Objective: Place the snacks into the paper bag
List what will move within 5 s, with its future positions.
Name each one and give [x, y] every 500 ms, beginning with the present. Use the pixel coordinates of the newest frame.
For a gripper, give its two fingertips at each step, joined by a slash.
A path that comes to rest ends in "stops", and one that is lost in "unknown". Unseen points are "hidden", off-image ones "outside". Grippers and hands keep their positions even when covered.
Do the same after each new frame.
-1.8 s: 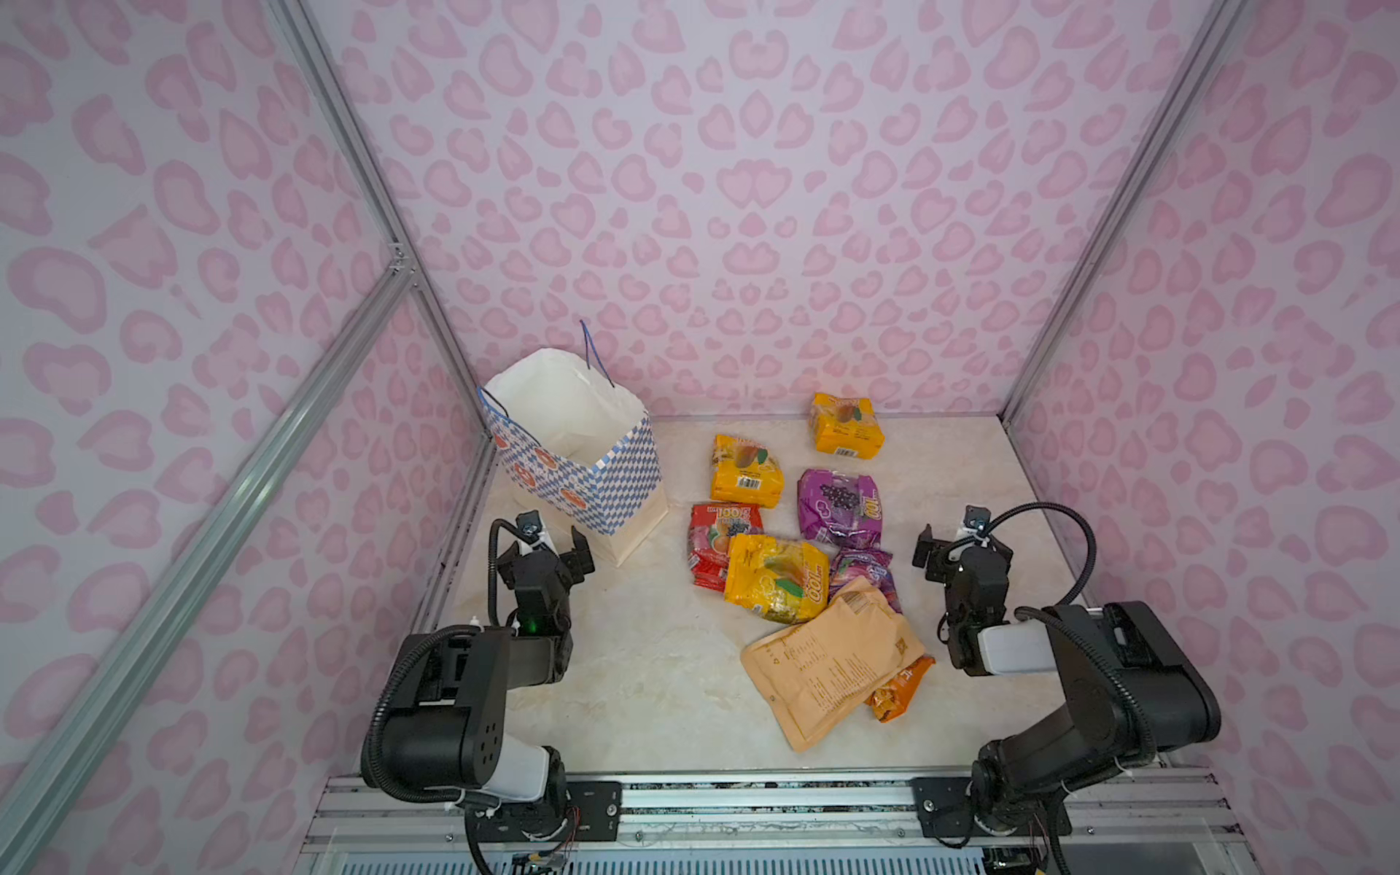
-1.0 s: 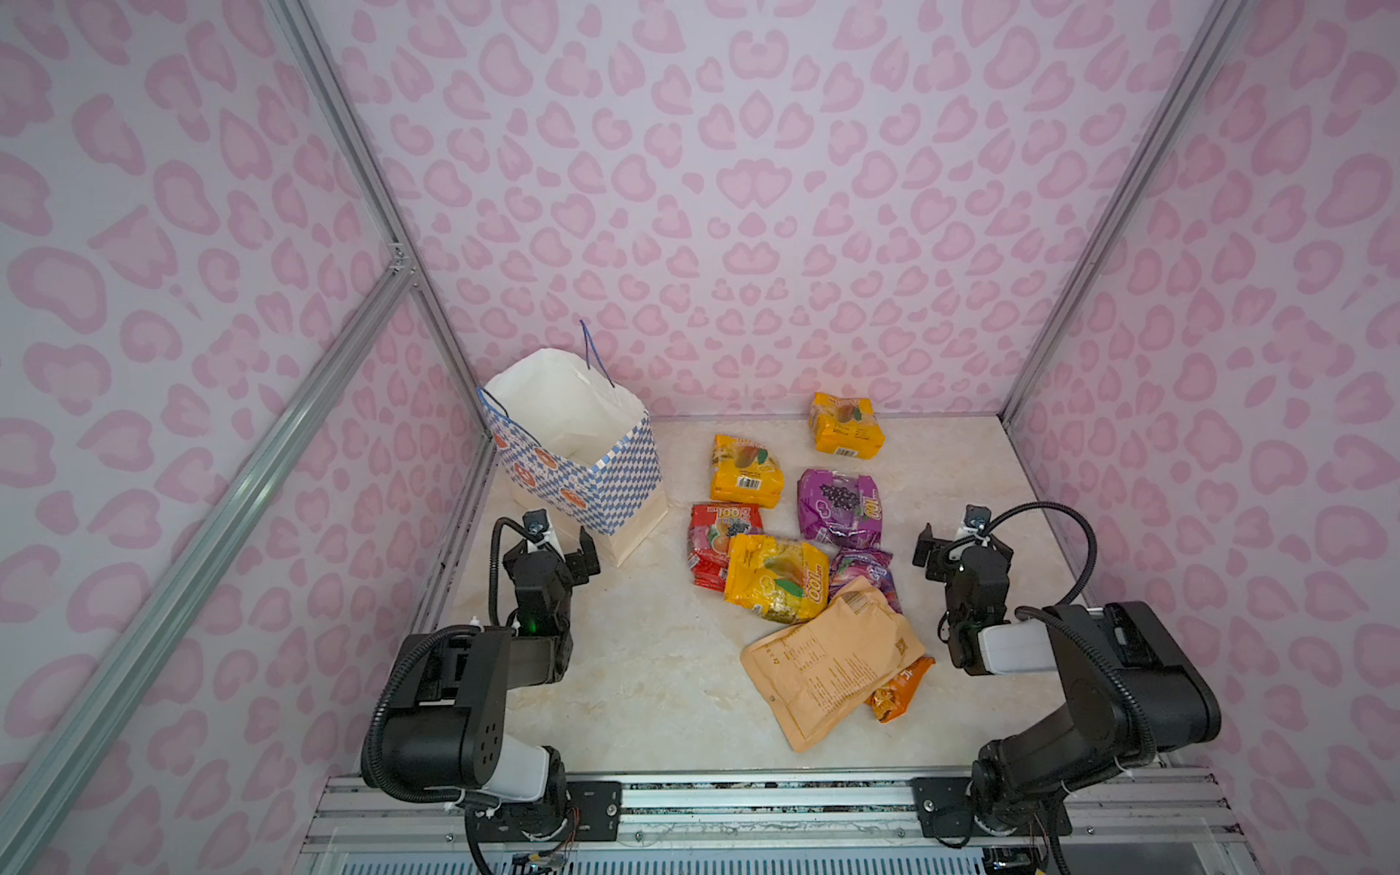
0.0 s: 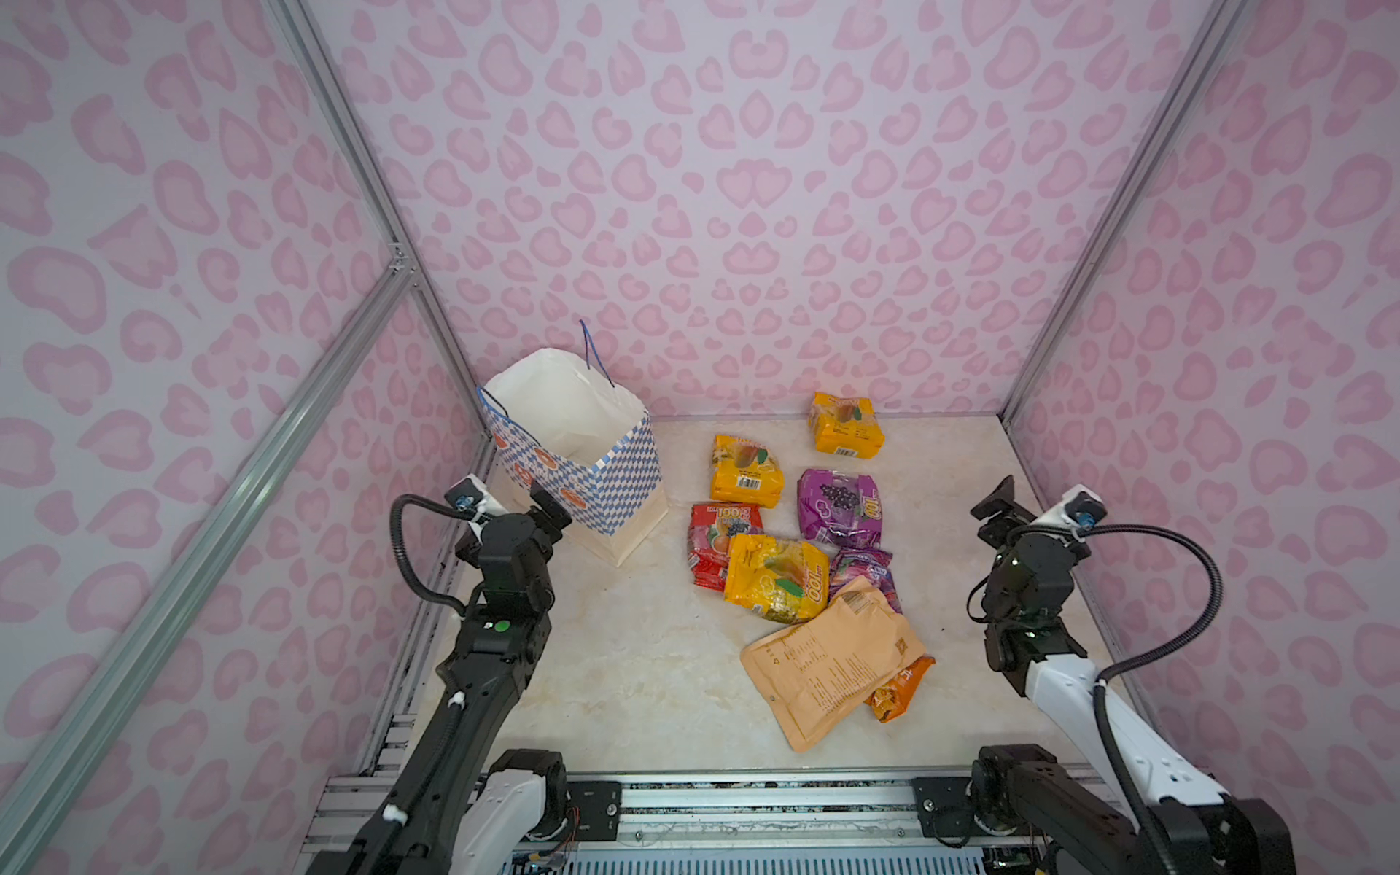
blue checkered paper bag: [577, 448] [579, 450] [582, 457] [594, 487] [605, 518] [613, 537] [614, 540] [615, 542] [614, 542] [610, 545] [610, 555]
large tan snack pouch: [831, 661] [831, 661] [831, 661] [831, 661] [831, 661] [831, 661] [831, 661] [829, 658] [824, 646] [827, 627] [833, 597]
orange snack bag: [886, 676] [886, 676] [886, 676] [886, 676] [886, 676] [886, 676] [886, 677] [883, 674] [873, 657] stops
robot's left gripper: [482, 518]/[535, 484] [516, 494]/[560, 446] [528, 466]/[558, 429] [530, 456]/[533, 451] [516, 486]/[516, 486] [553, 549]/[553, 549] [549, 551]/[550, 551] [548, 548]/[549, 548] [547, 549]/[547, 549] [545, 552]/[545, 552] [537, 554]/[537, 554]
robot's right gripper: [1010, 481]/[1065, 519] [1016, 466]/[1059, 513] [965, 490]/[1024, 523] [947, 510]/[1005, 538] [899, 549]/[953, 568] [861, 613]/[910, 632] [851, 648]/[894, 675] [840, 672]/[879, 701] [818, 630]/[840, 649] [831, 617]/[840, 625] [843, 584]/[844, 585]

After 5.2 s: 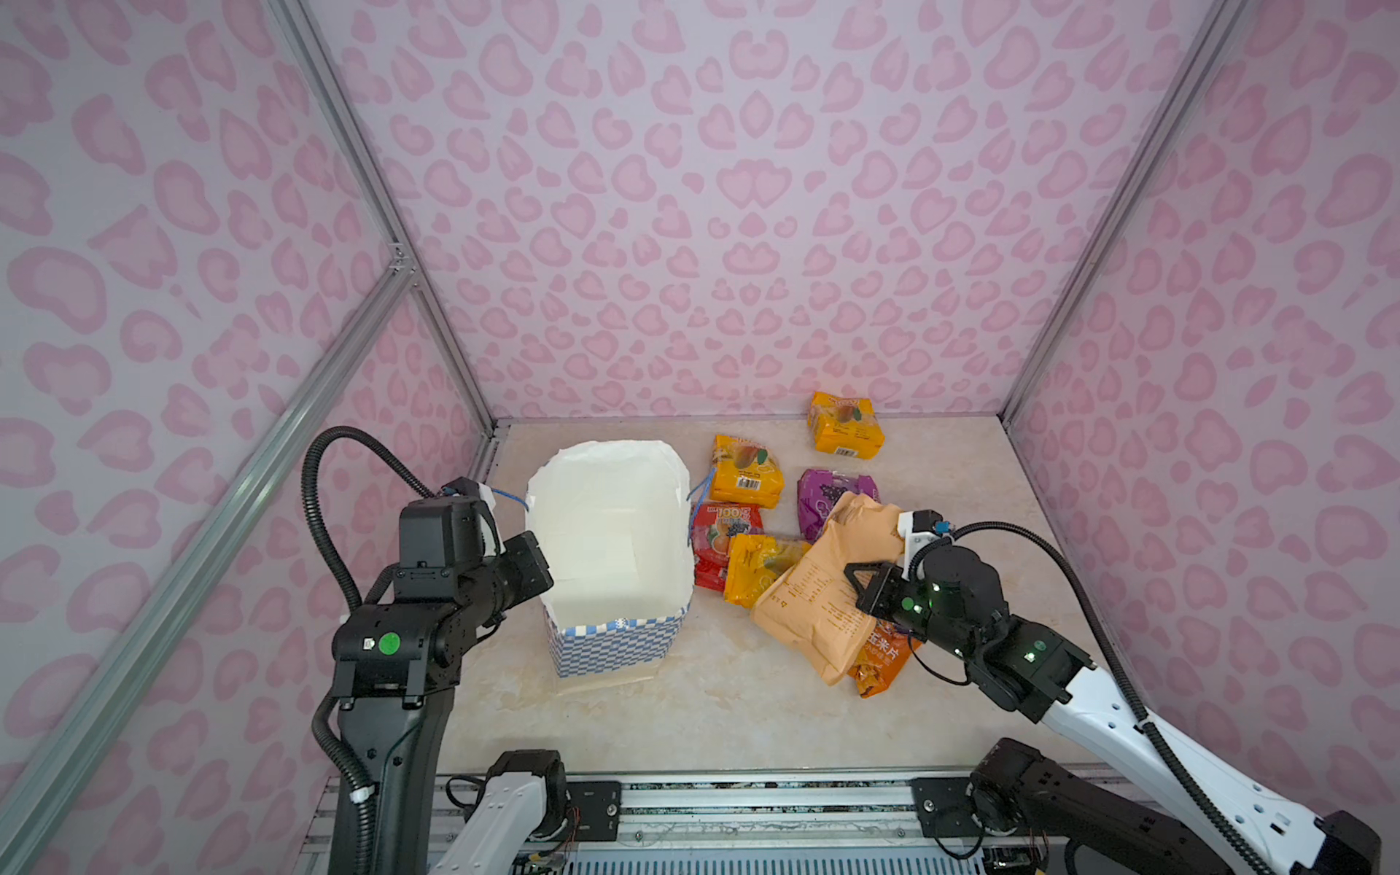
large tan snack pouch: [838, 586] [853, 492] [744, 405] [664, 479] [649, 536] [652, 561] [653, 568] [651, 567] stops
robot's left gripper: [538, 556]/[538, 556] [543, 564]/[543, 563] [555, 559]/[556, 558] [560, 557]/[560, 556] [564, 554]/[564, 554] [572, 556]/[572, 556] [568, 555]/[568, 555] [553, 550]/[553, 550] [550, 550]/[550, 549] stops
robot's right gripper: [846, 569]/[848, 569] [866, 481]/[868, 481] [754, 395]/[756, 395] [645, 461]/[647, 460] [642, 512]/[644, 511] [640, 541]/[643, 539] [612, 538]/[654, 517] [728, 526]/[792, 489] [799, 566]/[860, 541] [761, 599]/[810, 567] [734, 608]/[778, 572]

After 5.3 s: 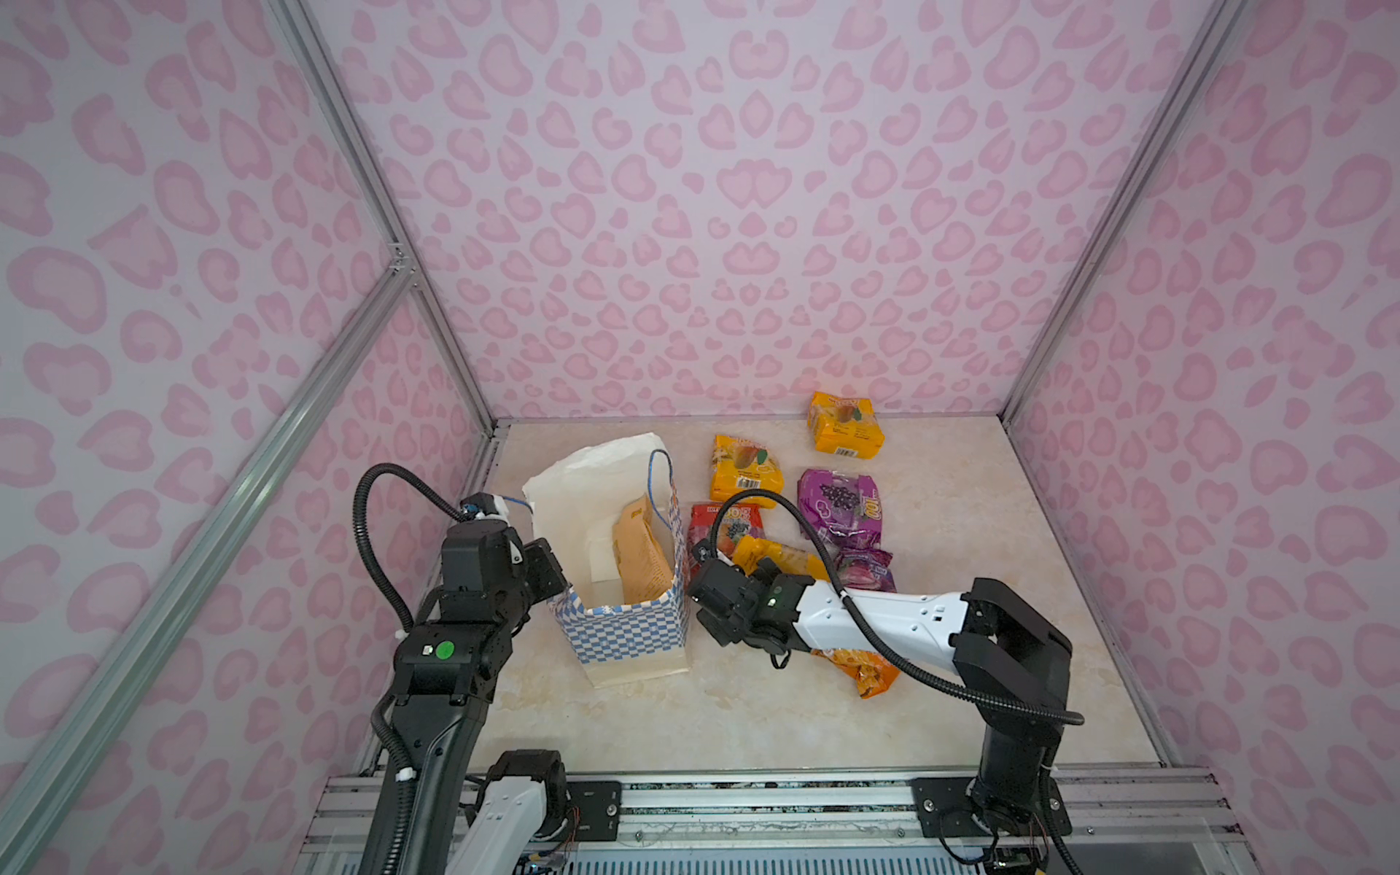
large yellow snack bag: [781, 577] [783, 577] [785, 573] [804, 553] [822, 533] [802, 512] [725, 491] [648, 470] [587, 442] [601, 460] [637, 516]
robot's right gripper: [717, 609]/[761, 572] [727, 603]/[761, 574] [745, 583]/[749, 580] [771, 561]/[773, 560] [821, 530]/[823, 529] [834, 475]/[836, 474] [772, 407]/[774, 406] [640, 421]/[642, 419] [593, 396]/[595, 394] [600, 422]/[602, 421] [621, 483]/[623, 482]

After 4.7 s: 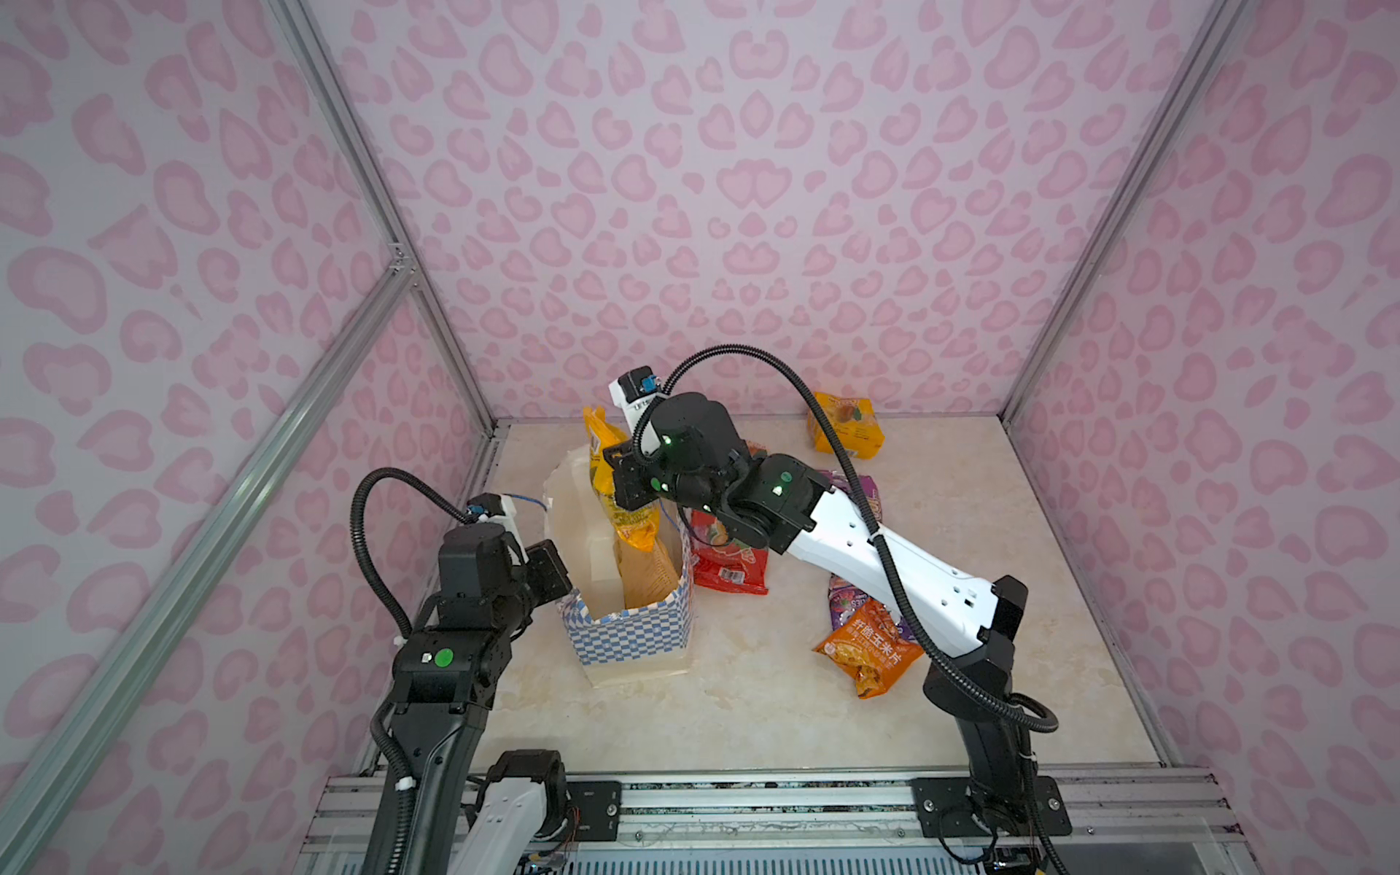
large yellow snack bag: [623, 481] [645, 540] [641, 564] [630, 581] stops
orange snack bag: [871, 647] [871, 647] [871, 647] [871, 647] [871, 647] [869, 647] [864, 647] [857, 641] [857, 615] [808, 540] [759, 465]
robot's right gripper: [604, 453]/[606, 452] [635, 485]/[637, 485] [632, 489]/[662, 481] [621, 474]/[681, 447] [841, 508]/[905, 513] [870, 632]/[926, 653] [856, 650]/[901, 672] [857, 645]/[879, 654] [860, 619]/[867, 621] [839, 564]/[844, 564] [799, 486]/[804, 485]

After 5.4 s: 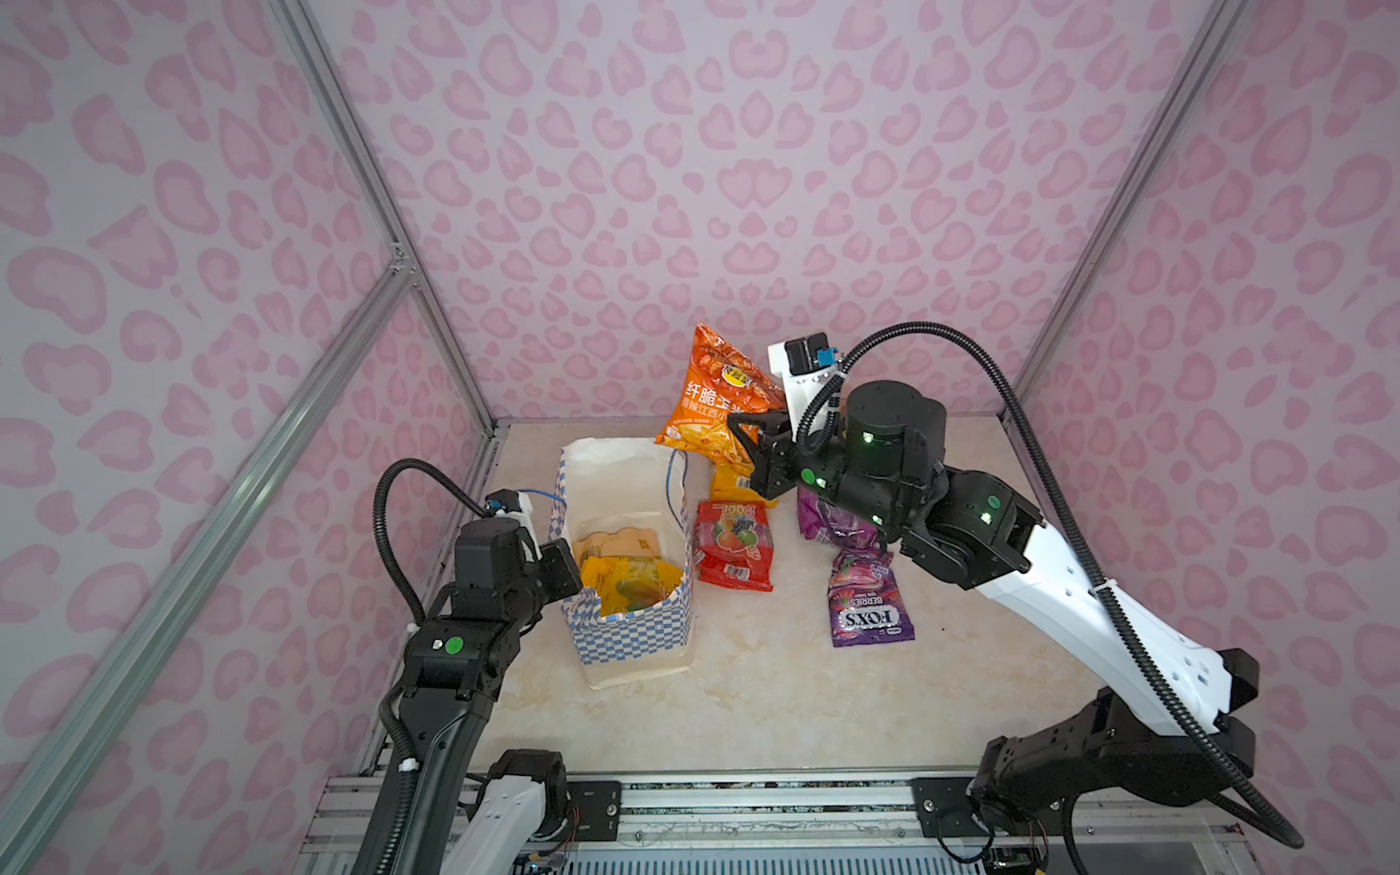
orange snack bag: [720, 405] [651, 439] [615, 478] [619, 519] [630, 560] [637, 569] stops
robot's right gripper: [729, 420]/[732, 418] [624, 443]/[627, 442] [619, 489]/[621, 488] [626, 528]/[628, 527] [600, 550]/[646, 525] [622, 525]/[683, 487] [685, 518]/[747, 482] [801, 517]/[861, 507] [870, 576]/[923, 594] [852, 589]/[902, 608] [862, 594]/[886, 603]

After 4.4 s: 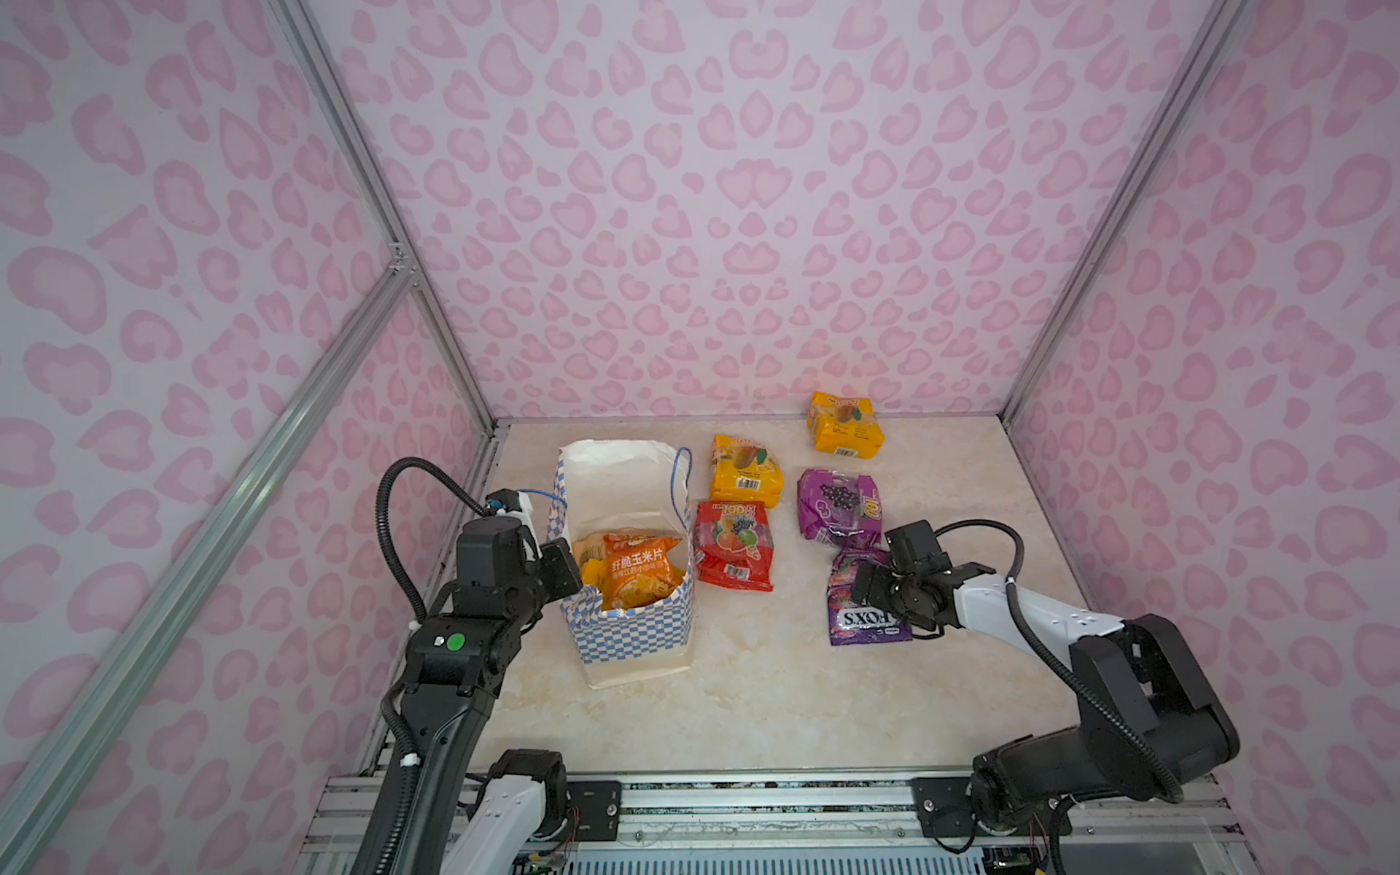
purple Fox's candy bag: [866, 597] [864, 593] [860, 581] [857, 567] [857, 550] [849, 525] [798, 483] [705, 467] [612, 451] [614, 497] [618, 540]
robot's right gripper: [853, 590]/[903, 608] [860, 593]/[891, 605] [866, 592]/[871, 594] [868, 569]/[872, 571] [869, 552]/[874, 553] [864, 531]/[869, 532] [830, 459]/[835, 459] [729, 415]/[733, 413] [631, 448]/[636, 446] [630, 484]/[634, 482] [629, 524]/[633, 521]

